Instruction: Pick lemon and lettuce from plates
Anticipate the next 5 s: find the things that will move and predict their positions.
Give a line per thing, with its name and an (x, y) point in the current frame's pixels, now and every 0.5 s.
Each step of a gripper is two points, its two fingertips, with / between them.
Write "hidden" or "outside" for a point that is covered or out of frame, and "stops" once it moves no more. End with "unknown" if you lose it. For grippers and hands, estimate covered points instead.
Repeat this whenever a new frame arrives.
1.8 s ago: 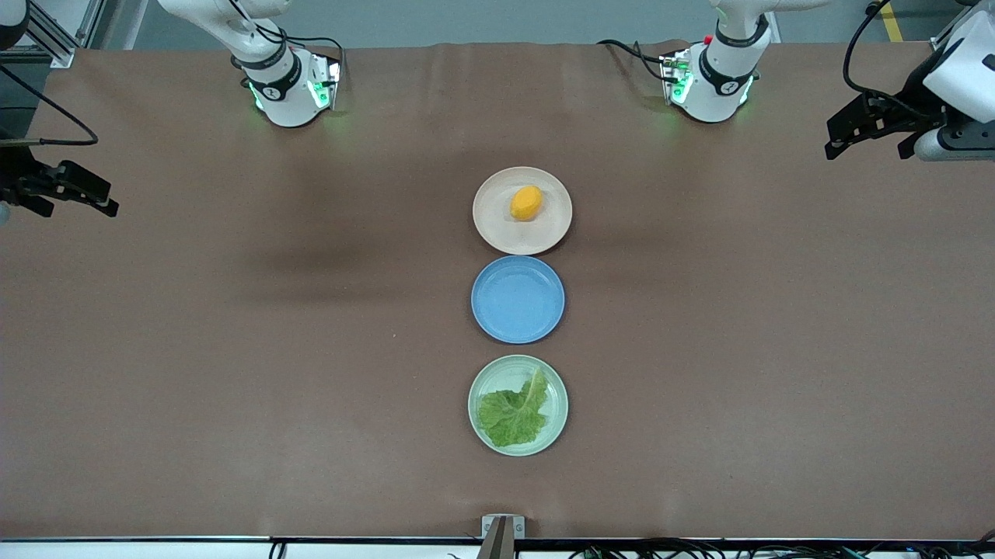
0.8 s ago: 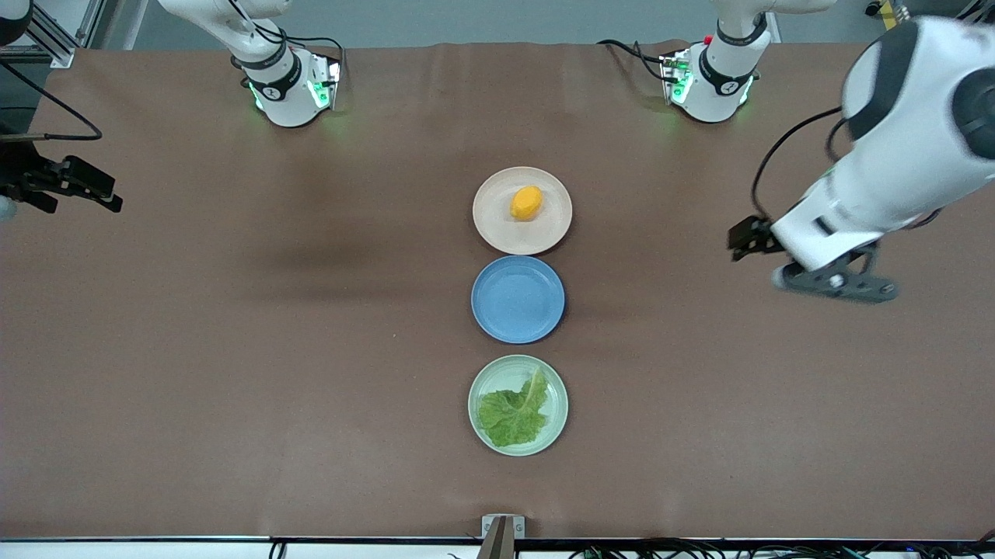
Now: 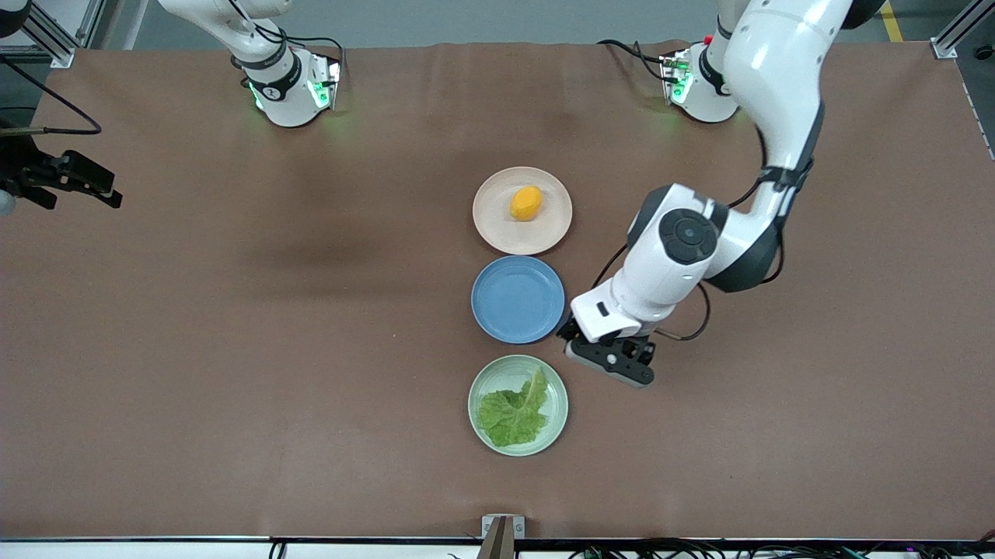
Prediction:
yellow lemon: (525, 202) (525, 202) (525, 202) (525, 202) (525, 202) (525, 202) (525, 202) (525, 202) (525, 202) (525, 203) (508, 220)
green lettuce leaf: (515, 411) (515, 411) (514, 412) (513, 413) (512, 414) (508, 427) (554, 408) (636, 375) (693, 349) (704, 332) (704, 325)
robot's left gripper: (566, 352)/(612, 373) (514, 384)/(546, 401) (516, 386)/(539, 399) (522, 391)/(536, 400) (529, 398)/(532, 400) (524, 409)/(525, 410) (574, 394)/(576, 395) (661, 345)/(664, 346) (723, 323)/(725, 324) (720, 305)/(722, 306) (716, 300)/(719, 301)
robot's right gripper: (57, 204)/(118, 202) (60, 204)/(120, 202) (60, 202)/(121, 200) (75, 225)/(133, 223) (133, 245)/(182, 254) (259, 234)/(302, 255) (398, 208)/(433, 233) (473, 203)/(503, 226) (504, 198)/(533, 220) (516, 192)/(540, 209) (510, 212)/(529, 226)

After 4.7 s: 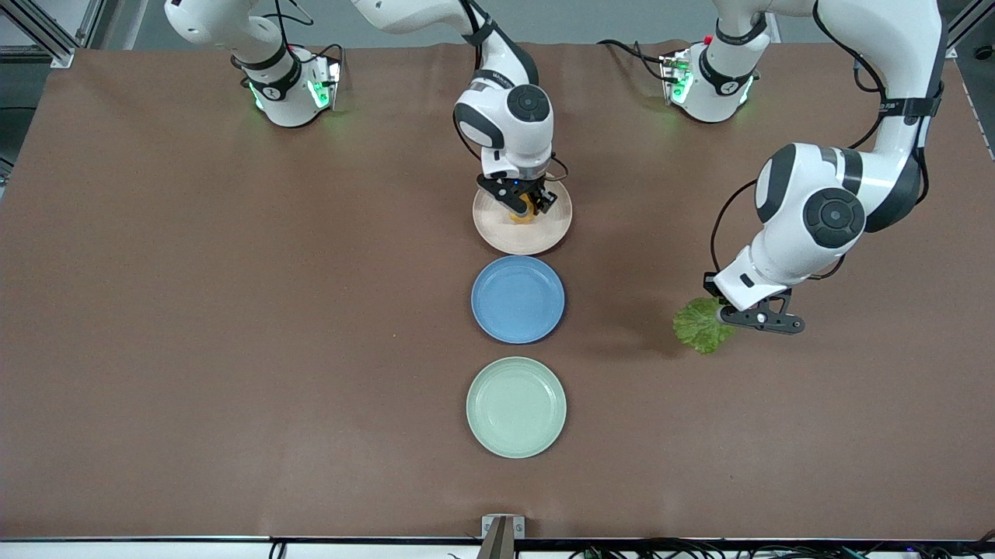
yellow lemon: (525, 203) (495, 233) (382, 289) (278, 317) stops
robot's left gripper: (722, 300)/(724, 300) (720, 302)/(722, 302) (717, 302)/(719, 302) (720, 305)/(722, 306) (725, 308)/(727, 309) (719, 299)/(721, 300) (717, 293)/(730, 295) (722, 296)/(768, 304) (767, 272)/(824, 280) (833, 210)/(903, 218) (840, 178)/(911, 187)
robot's right gripper: (518, 197)/(537, 211) (487, 226)/(509, 240) (368, 277)/(395, 286) (265, 306)/(292, 309) (262, 307)/(287, 308) (268, 312)/(293, 312) (268, 316)/(293, 316) (250, 322)/(291, 321) (182, 311)/(230, 310) (121, 297)/(173, 300) (85, 274)/(141, 278)

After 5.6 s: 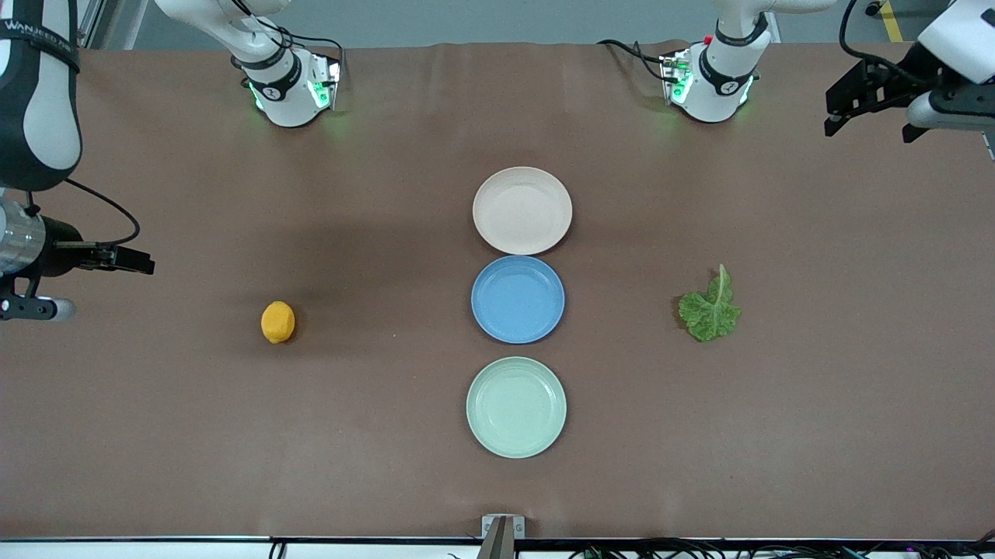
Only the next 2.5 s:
robot's left gripper: (829, 132)/(900, 138) (831, 176)/(899, 179) (835, 171)/(904, 172) stops
robot's right gripper: (95, 264)/(150, 268) (90, 244)/(145, 247) (86, 223)/(141, 225) (79, 212)/(136, 213) (69, 206)/(129, 207) (60, 206)/(122, 205)

